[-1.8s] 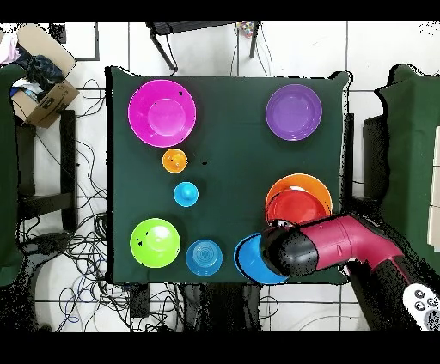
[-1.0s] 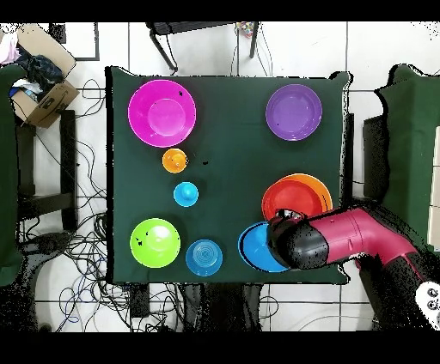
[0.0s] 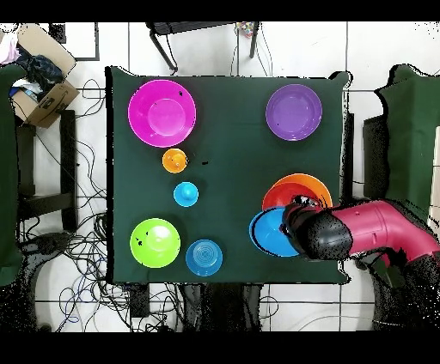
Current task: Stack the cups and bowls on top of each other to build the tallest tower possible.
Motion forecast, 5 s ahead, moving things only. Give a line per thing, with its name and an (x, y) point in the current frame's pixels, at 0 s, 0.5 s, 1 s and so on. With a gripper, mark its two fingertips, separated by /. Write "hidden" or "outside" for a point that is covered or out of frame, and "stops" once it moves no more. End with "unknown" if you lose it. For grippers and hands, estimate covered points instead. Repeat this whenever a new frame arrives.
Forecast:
blue bowl: (278, 231) (282, 223) (284, 219) (286, 221) (286, 223) (281, 224) (283, 226) (288, 226) (289, 219) (293, 213) (297, 213)
gripper: (292, 209)/(292, 209) (295, 201)/(295, 201) (298, 198)/(298, 198) (301, 200)/(301, 200) (298, 202)/(298, 202) (292, 203)/(292, 203) (294, 205)/(294, 205) (299, 207)/(299, 207) (299, 198)/(299, 198) (305, 192)/(305, 192) (308, 194)/(308, 194)

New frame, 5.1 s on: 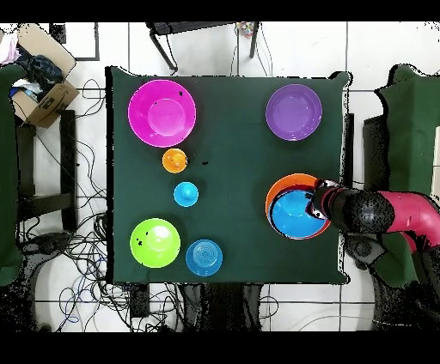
blue bowl: (298, 214) (299, 214) (303, 213) (310, 212) (312, 211) (313, 210) (318, 207) (323, 211) (325, 212) (324, 213) (323, 215)
red bowl: (298, 212) (299, 211) (301, 210) (305, 208) (307, 208) (307, 208) (312, 205) (316, 209) (317, 210) stops
gripper: (307, 194)/(307, 194) (307, 193)/(307, 193) (310, 192)/(310, 192) (316, 191)/(316, 191) (319, 190)/(319, 190) (318, 190)/(318, 190) (313, 194)/(318, 183) (313, 193)/(319, 180) (317, 192)/(323, 179) (321, 190)/(327, 176) (321, 187)/(327, 174)

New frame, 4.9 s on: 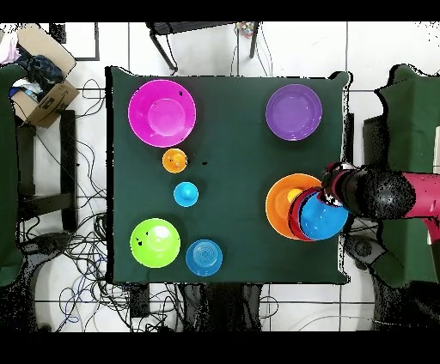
gripper: (321, 187)/(327, 174) (323, 186)/(329, 173) (323, 186)/(329, 173) (324, 194)/(331, 180) (322, 214)/(328, 200) (313, 220)/(318, 206) (311, 221)/(316, 208) (305, 223)/(309, 209) (302, 221)/(306, 207) stops

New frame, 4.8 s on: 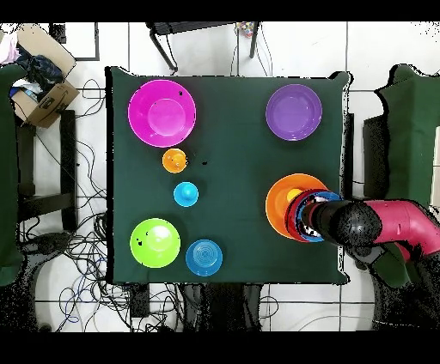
blue bowl: (320, 217) (321, 216) (323, 214) (324, 207) (324, 199) stops
red bowl: (313, 216) (314, 215) (315, 214) (317, 209) stops
gripper: (300, 220)/(304, 207) (300, 220)/(304, 206) (302, 219)/(306, 205) (303, 215)/(307, 202) (299, 212)/(303, 198) (297, 209)/(301, 195) (297, 209)/(300, 195) (297, 208)/(301, 195) (305, 209)/(310, 195) (319, 206)/(325, 193) (312, 205)/(319, 192)

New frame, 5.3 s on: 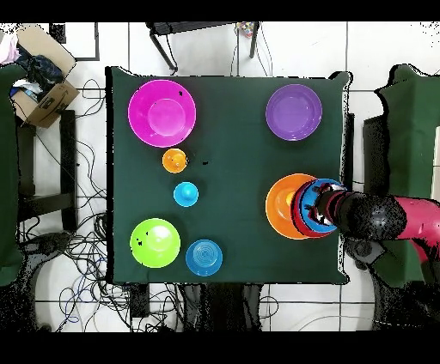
blue bowl: (324, 205) (324, 203) (324, 203) (324, 203) (324, 203) (323, 203) (321, 201) (319, 202) (316, 204) (313, 202) (313, 202)
red bowl: (318, 209) (318, 207) (318, 207) (318, 207) (318, 207) (317, 206) (315, 205) (313, 206) (310, 207) stops
gripper: (308, 205)/(314, 192) (307, 201)/(309, 197) (309, 201)/(309, 201) (312, 202)/(312, 202) (312, 206)/(312, 206) (305, 205)/(305, 205) (299, 201)/(299, 201) (298, 198)/(298, 198) (293, 202)/(293, 202) (290, 205)/(290, 205) (290, 206)/(290, 206)

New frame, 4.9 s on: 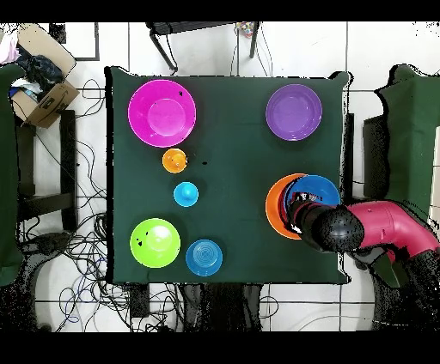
gripper: (290, 206)/(290, 206) (290, 206)/(290, 206) (296, 205)/(296, 205) (303, 204)/(303, 204) (287, 204)/(287, 204) (225, 187)/(225, 187) (192, 187)/(192, 187) (200, 190)/(213, 183) (220, 189)/(233, 182) (215, 208)/(228, 200) (213, 224)/(223, 214)

